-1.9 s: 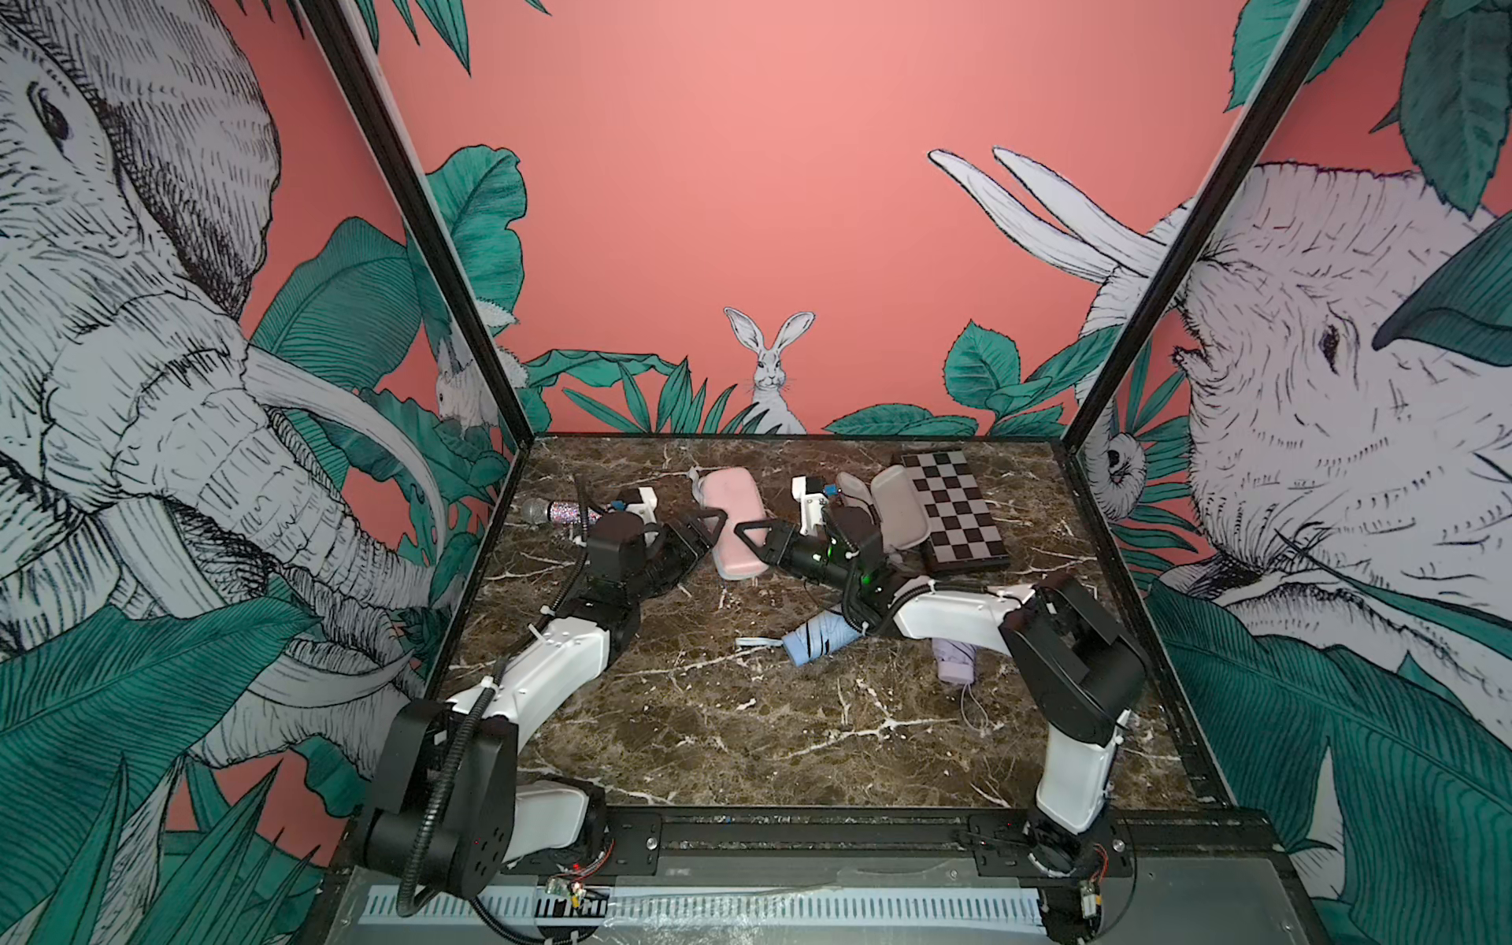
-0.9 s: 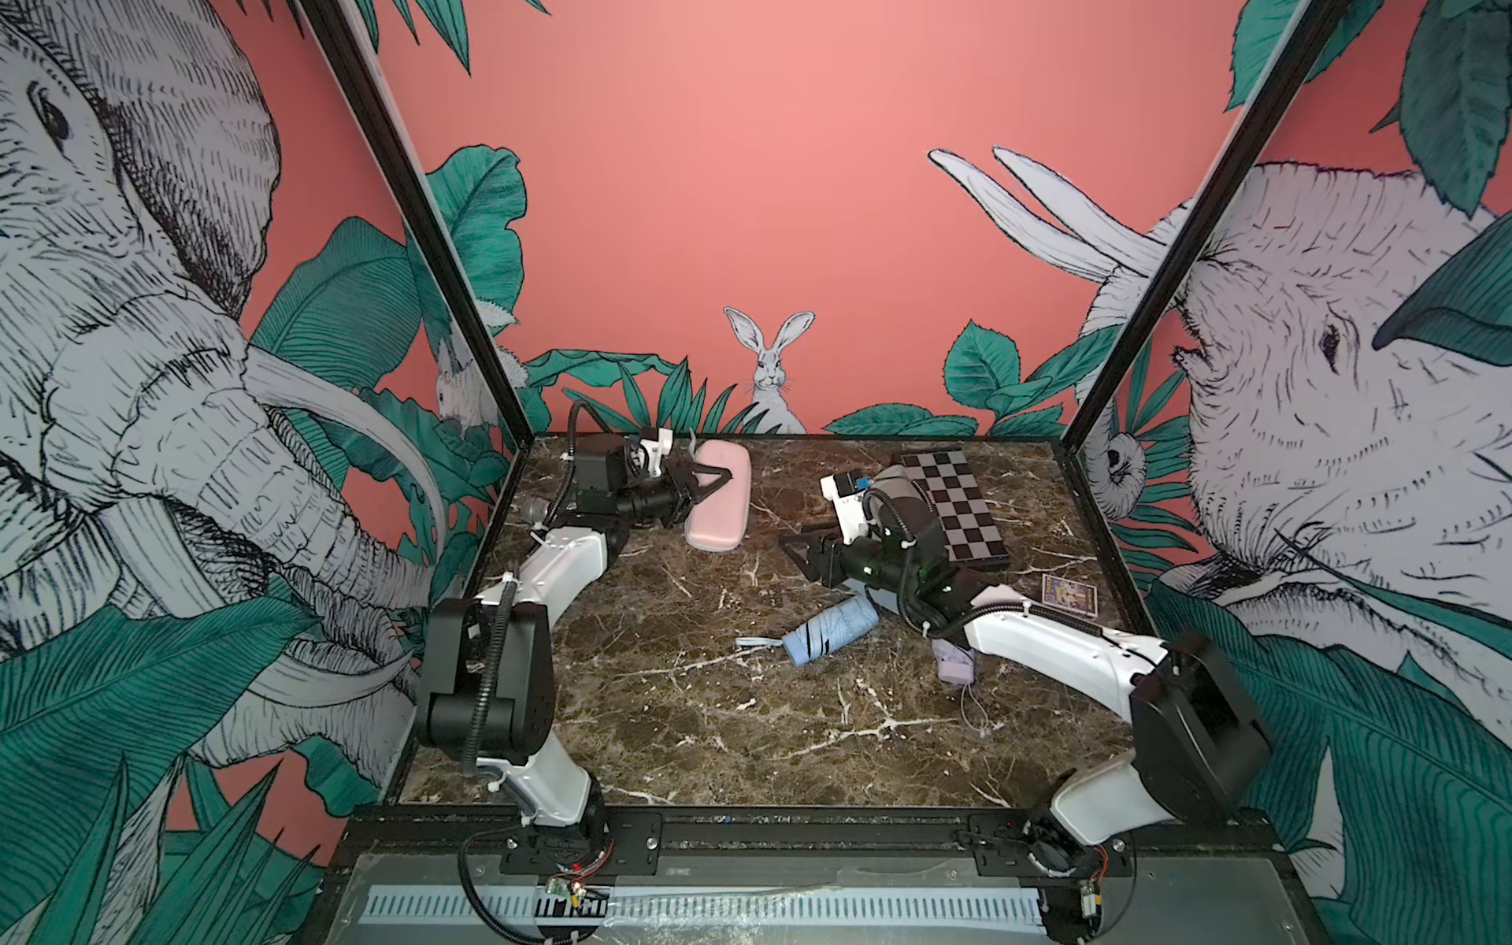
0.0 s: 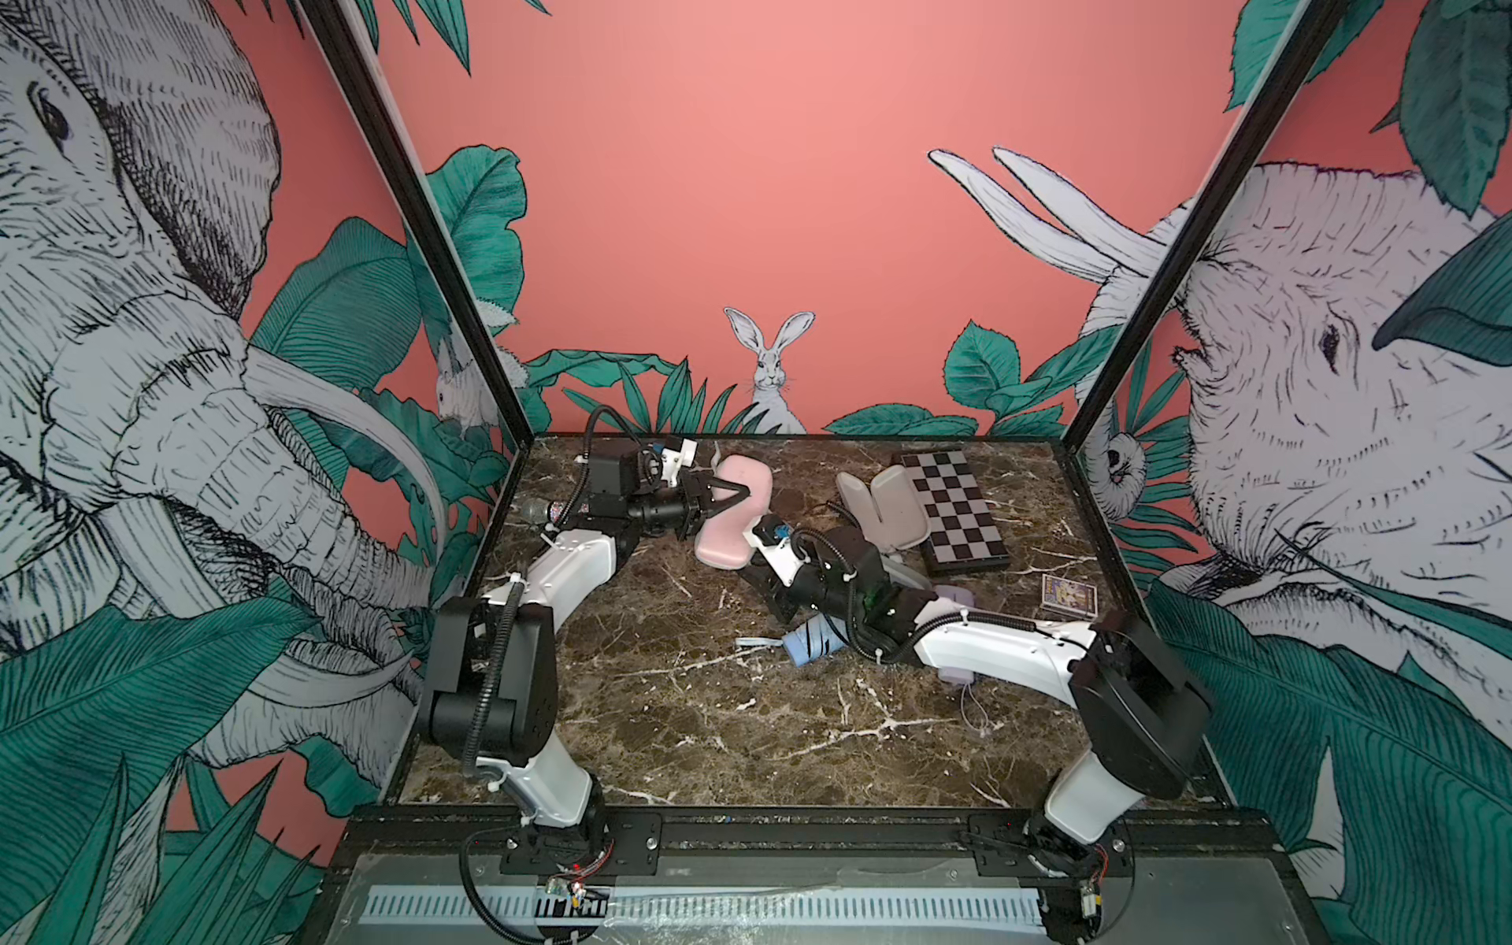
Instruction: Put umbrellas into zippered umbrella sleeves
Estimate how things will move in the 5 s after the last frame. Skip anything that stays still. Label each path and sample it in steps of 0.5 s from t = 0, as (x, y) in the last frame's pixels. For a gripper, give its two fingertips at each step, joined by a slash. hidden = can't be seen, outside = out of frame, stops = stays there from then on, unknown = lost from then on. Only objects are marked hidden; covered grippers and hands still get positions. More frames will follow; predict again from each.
pink zippered sleeve: (732, 513) (732, 515) (738, 534) (744, 553) (749, 552) (754, 551) (758, 549) (757, 544) (757, 538) (754, 534) (744, 536)
robot's left gripper: (743, 503)/(747, 494) (743, 507)/(747, 498) (749, 534)/(753, 525) (755, 544)/(760, 537) (762, 559)/(768, 552) (769, 559)/(775, 552) (773, 533)/(778, 527) (724, 530)/(741, 508) (719, 543)/(743, 513) (722, 521)/(731, 506) (701, 520)/(707, 508)
robot's right gripper: (735, 572)/(742, 563) (741, 565)/(741, 565) (770, 547)/(770, 547) (782, 518)/(782, 518) (796, 522)/(817, 507) (774, 527)/(791, 523) (771, 509)/(773, 511) (785, 500)/(788, 505) (783, 501)/(788, 510) (784, 519)/(786, 531) (816, 537)/(826, 557)

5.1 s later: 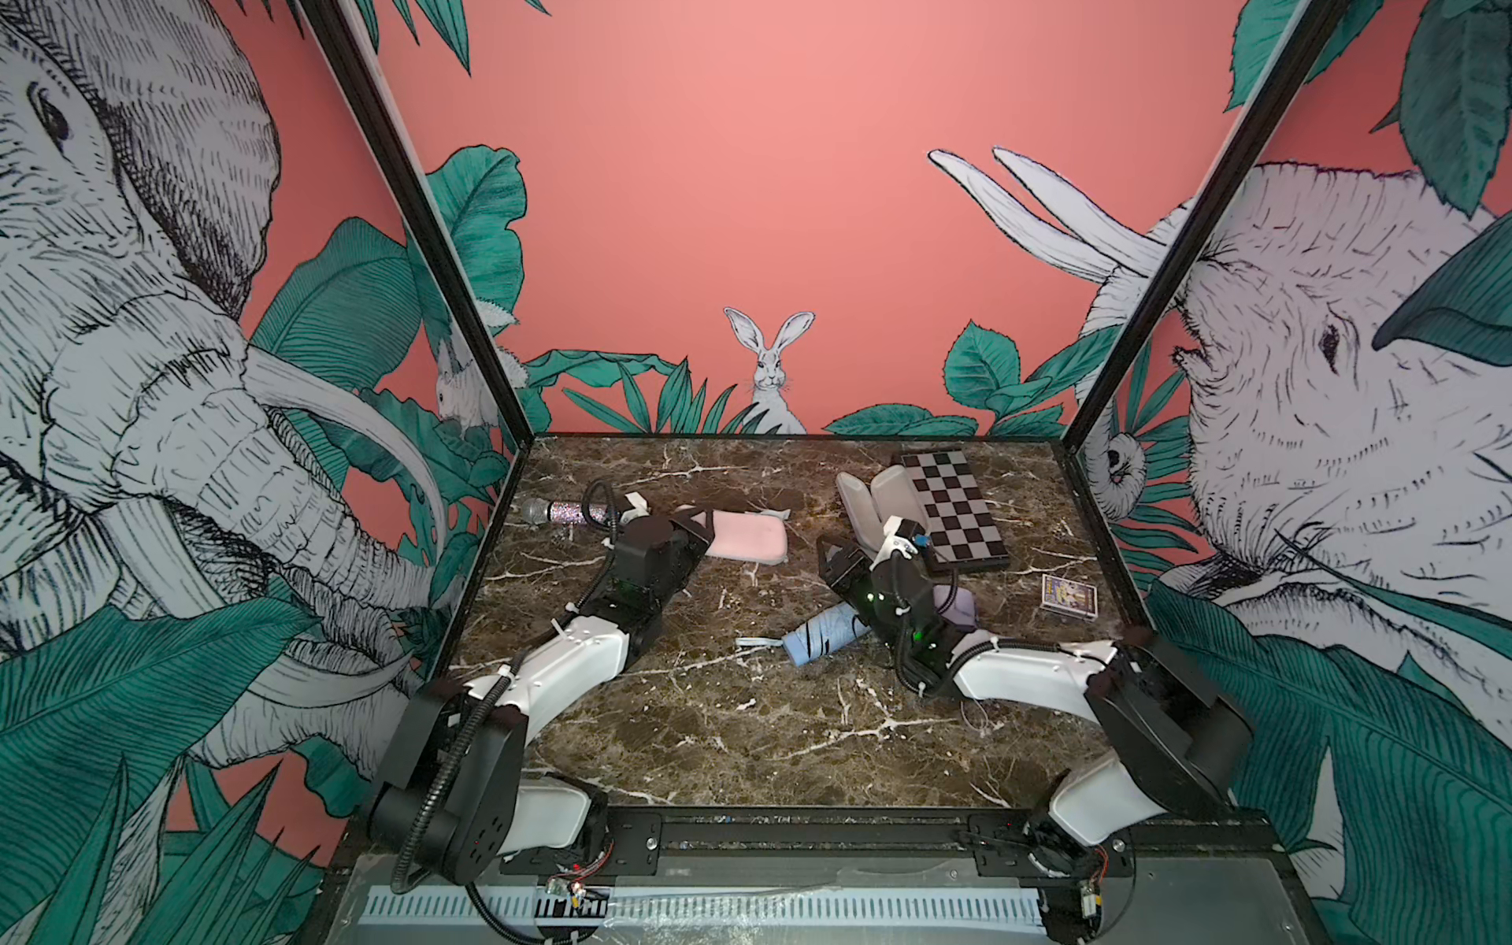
robot's right gripper: (816, 541)/(830, 555) (795, 590)/(813, 578) (783, 573)/(796, 558) (789, 572)/(797, 562) (786, 572)/(795, 561) (789, 567)/(792, 563) (814, 555)/(814, 555) (812, 599)/(825, 583) (780, 593)/(791, 578) (779, 589)/(783, 583) (795, 586)/(795, 586)

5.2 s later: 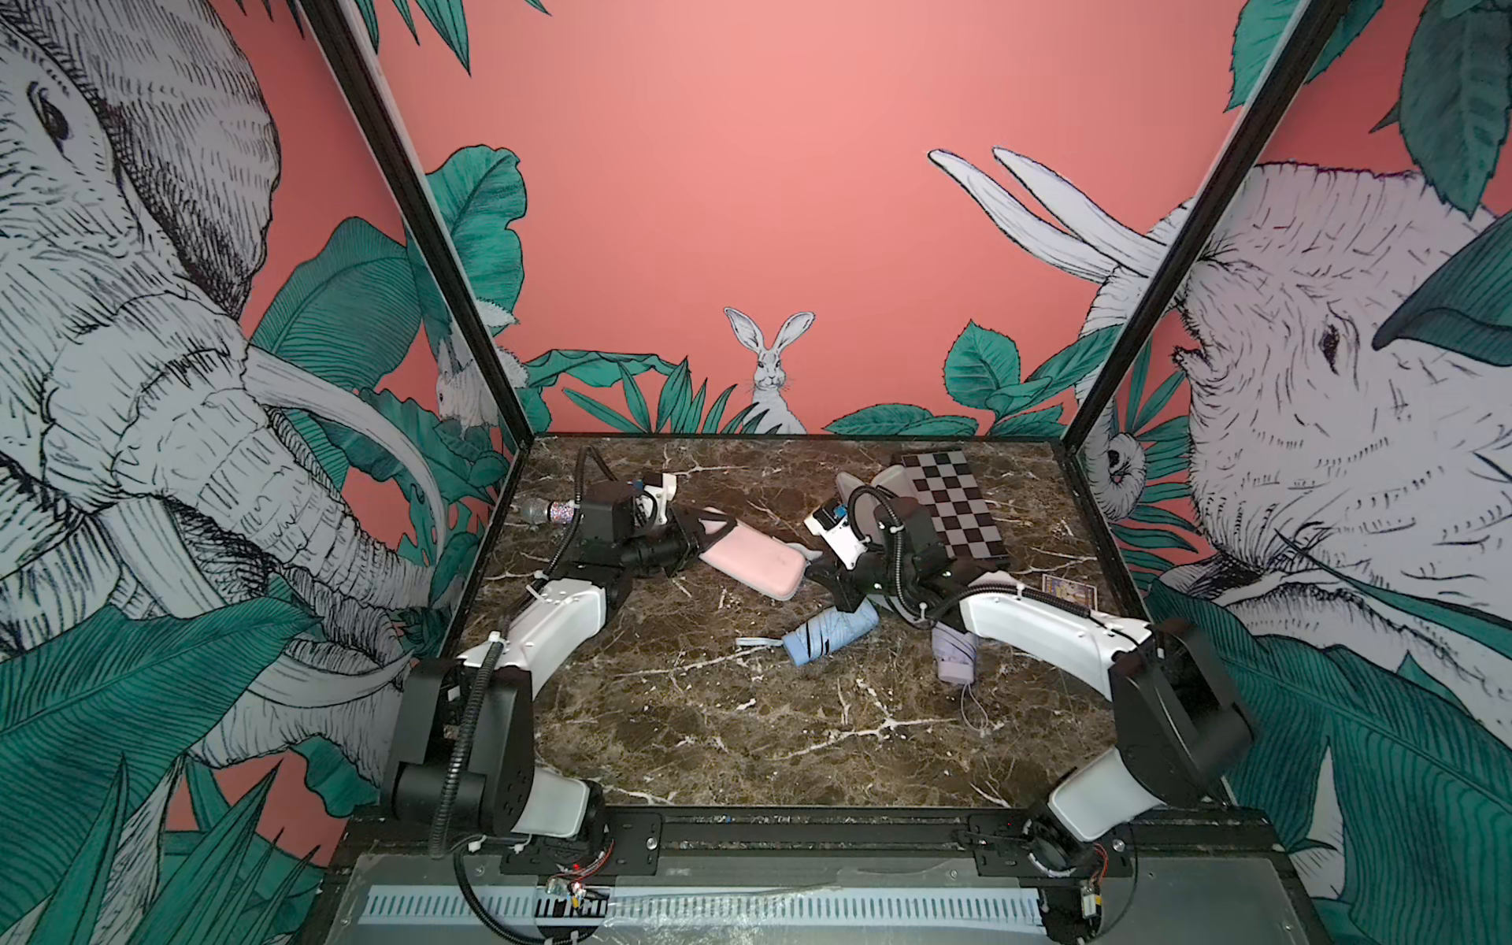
pink zippered sleeve: (751, 555) (750, 561) (749, 568) (729, 574) (666, 599) (617, 634) stops
robot's left gripper: (726, 532)/(732, 524) (725, 551)/(733, 544) (733, 538)/(740, 533) (718, 535)/(730, 524) (588, 508)/(617, 494) (577, 519)/(613, 505) (704, 558)/(741, 558) (718, 561)/(753, 561) (706, 555)/(743, 555) (699, 553)/(735, 552) (689, 569)/(727, 567)
robot's right gripper: (805, 569)/(806, 569) (825, 563)/(850, 545) (760, 599)/(774, 583) (746, 590)/(749, 589) (658, 628)/(670, 631) (681, 617)/(716, 615) (864, 536)/(906, 522) (857, 590)/(879, 577) (843, 580)/(861, 569) (836, 558)/(837, 558) (822, 558)/(850, 545)

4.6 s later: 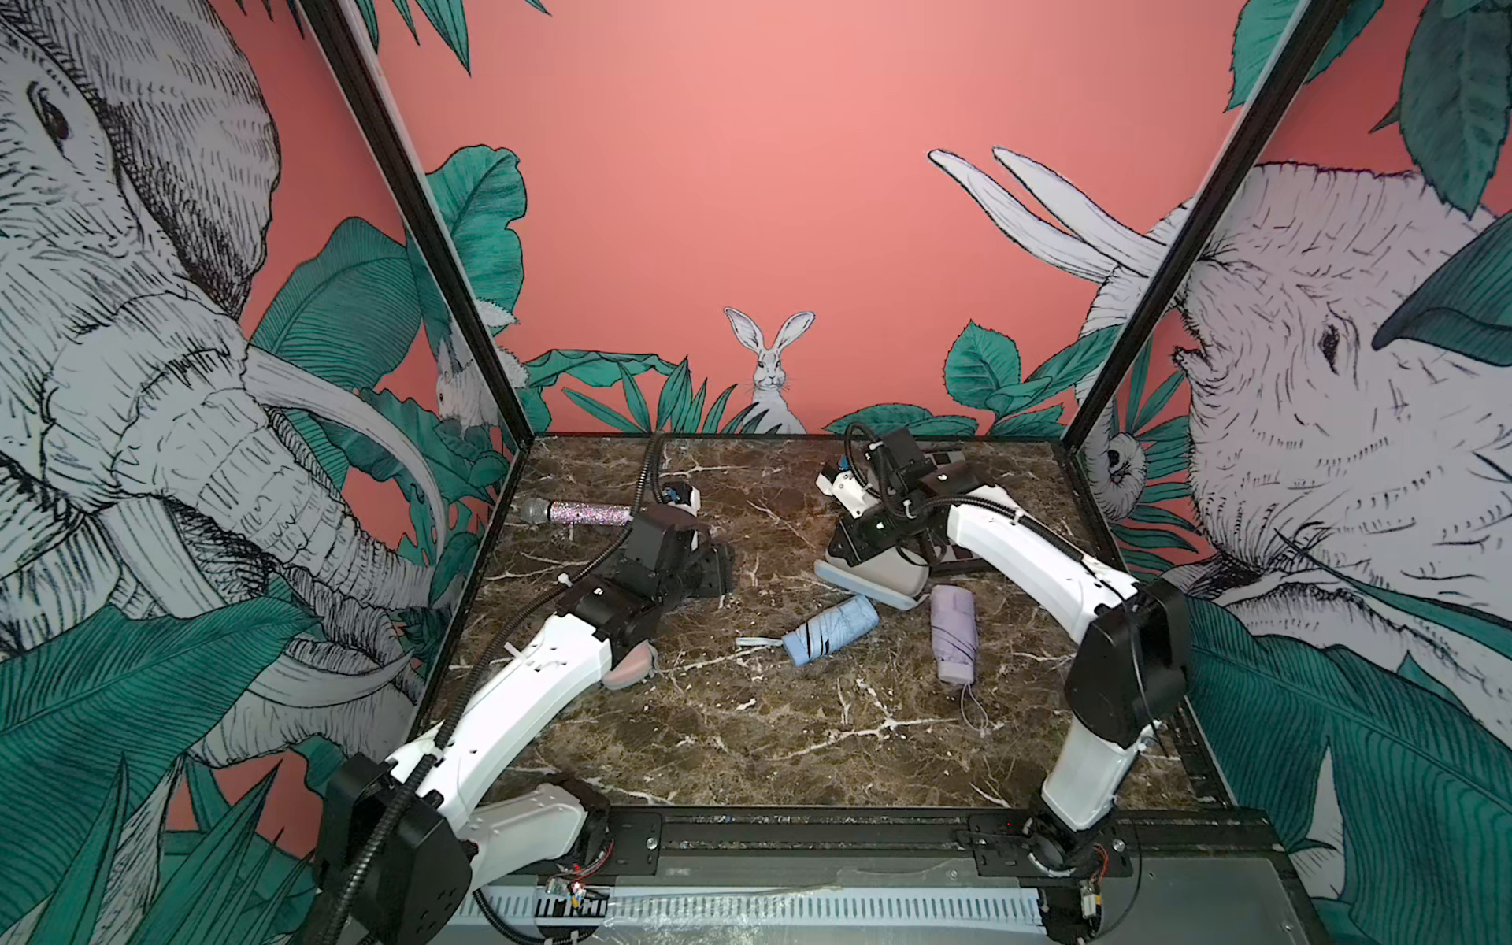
blue zippered sleeve with grey lining: (872, 572) (872, 572) (851, 560) (761, 609) (734, 631) (732, 633) (736, 627) (754, 622) stops
folded blue umbrella: (829, 628) (829, 628) (829, 628) (829, 628) (829, 628) (829, 628) (837, 625) hidden hidden hidden (776, 638)
robot's left gripper: (693, 552)/(730, 551) (688, 574)/(726, 571) (681, 574)/(719, 572) (677, 589)/(722, 582) (676, 623)/(718, 615) (675, 619)/(710, 614) (696, 623)/(698, 623) (710, 612)/(711, 612) (703, 634)/(704, 634) (706, 624)/(706, 624) (714, 624)/(714, 624)
robot's right gripper: (824, 552)/(824, 552) (832, 573)/(859, 557) (829, 564)/(829, 564) (721, 572)/(721, 572) (749, 556)/(775, 566) (818, 613)/(862, 632) (832, 615)/(850, 625) (812, 509)/(822, 510) (769, 550)/(776, 549) (776, 610)/(781, 610) (771, 623)/(775, 623)

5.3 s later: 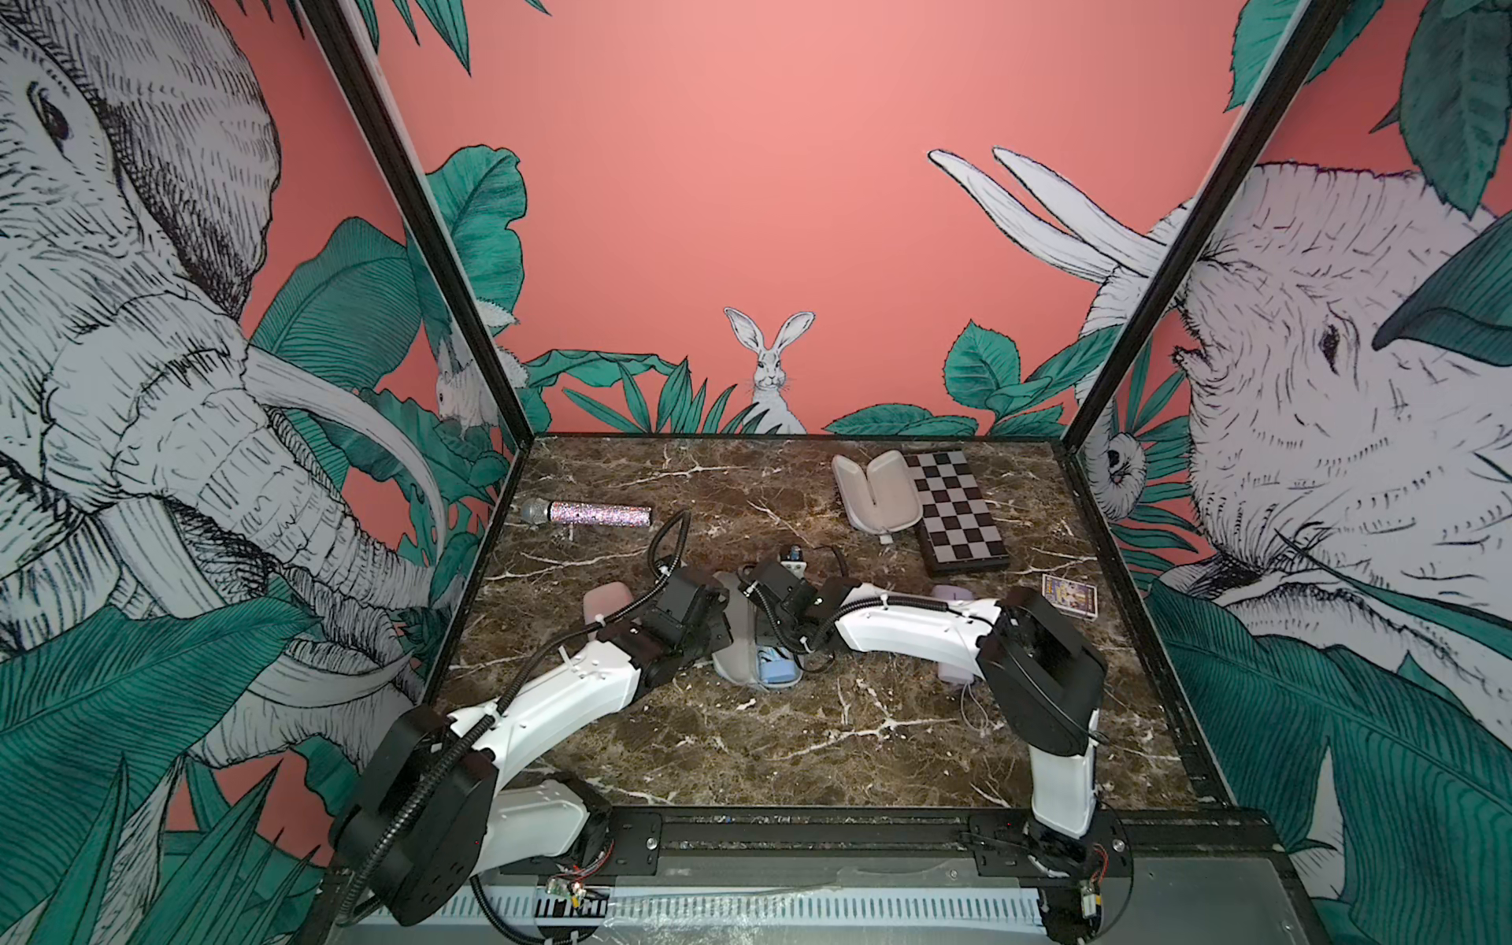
blue zippered sleeve with grey lining: (758, 631) (760, 631) (763, 633) (777, 633) (775, 633) (772, 628) (773, 628) (781, 623) (799, 616) (816, 582) (807, 552)
robot's left gripper: (716, 624)/(716, 624) (709, 626)/(738, 615) (724, 618)/(753, 601) (762, 613)/(784, 600) (729, 630)/(758, 613) (759, 653)/(785, 634) (757, 648)/(776, 632) (771, 638)/(784, 626) (786, 635)/(792, 629) (809, 593)/(814, 589) (780, 574)/(797, 559)
robot's right gripper: (765, 624)/(783, 626) (805, 602)/(835, 611) (800, 609)/(837, 622) (786, 613)/(823, 626) (784, 627)/(807, 635) (783, 626)/(792, 635) (785, 629)/(792, 640) (793, 623)/(798, 634) (809, 610)/(828, 635) (810, 563)/(818, 578) (809, 528)/(811, 535)

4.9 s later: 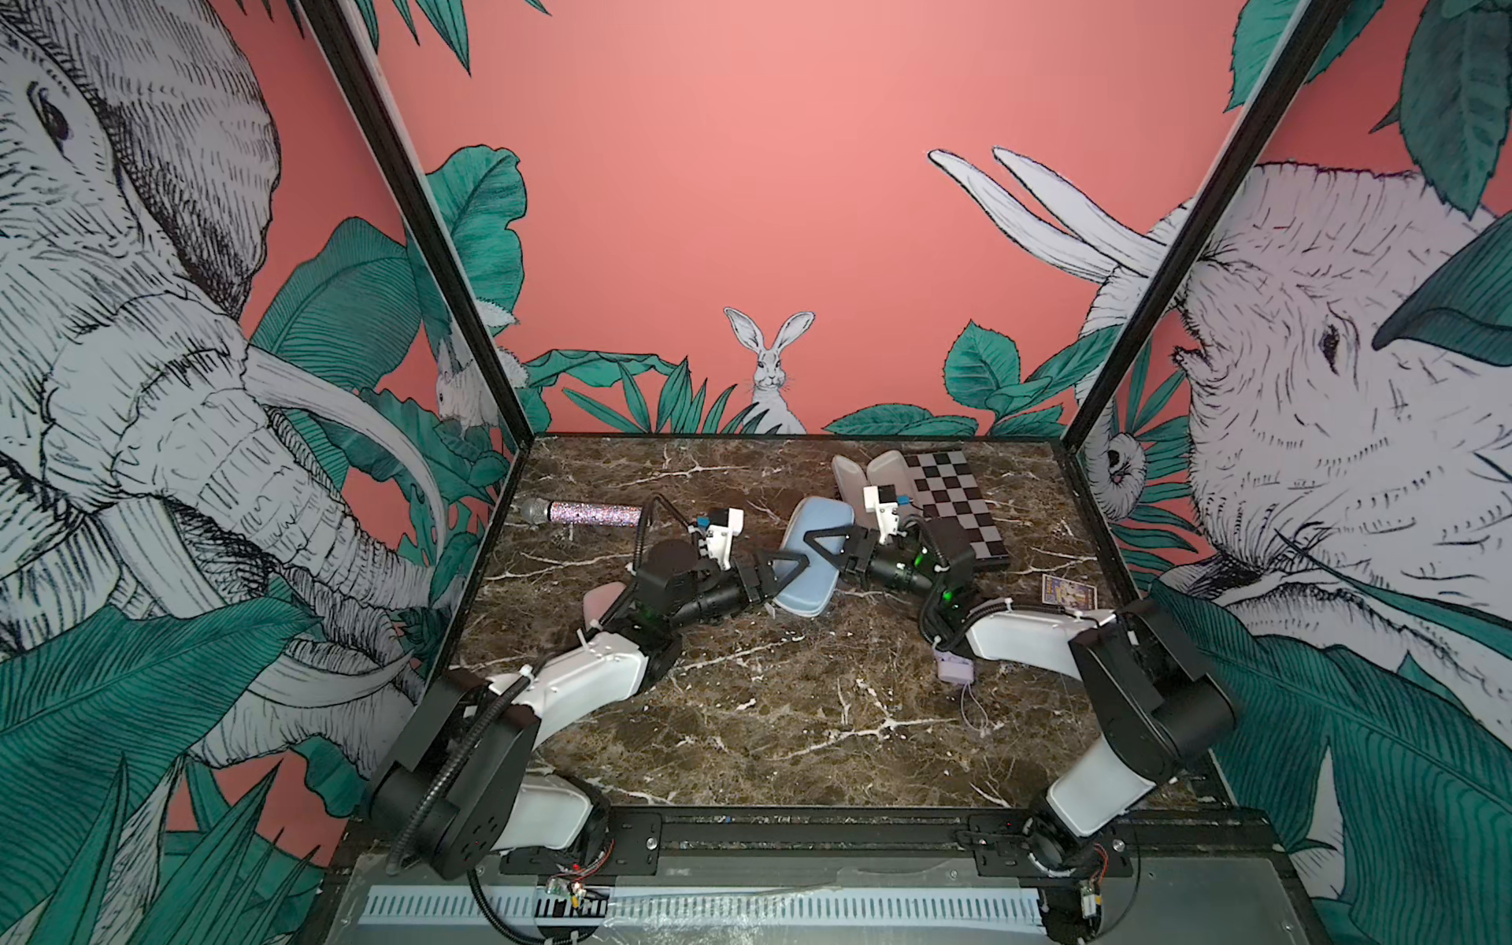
blue zippered sleeve with grey lining: (810, 555) (796, 539) (794, 536) (794, 564) (792, 588) (794, 598) stops
robot's left gripper: (790, 574)/(806, 561) (783, 566)/(798, 551) (781, 552)/(790, 548) (767, 560)/(781, 573) (783, 579)/(792, 597) (782, 580)/(792, 598) (776, 592)/(783, 610) stops
robot's right gripper: (808, 536)/(810, 544) (793, 520)/(794, 527) (798, 518)/(801, 532) (847, 510)/(868, 515) (806, 578)/(826, 575) (797, 579)/(813, 576) (797, 593)/(798, 593) (818, 586)/(825, 587) (832, 616)/(847, 608) (817, 621)/(827, 609) (817, 616)/(817, 616)

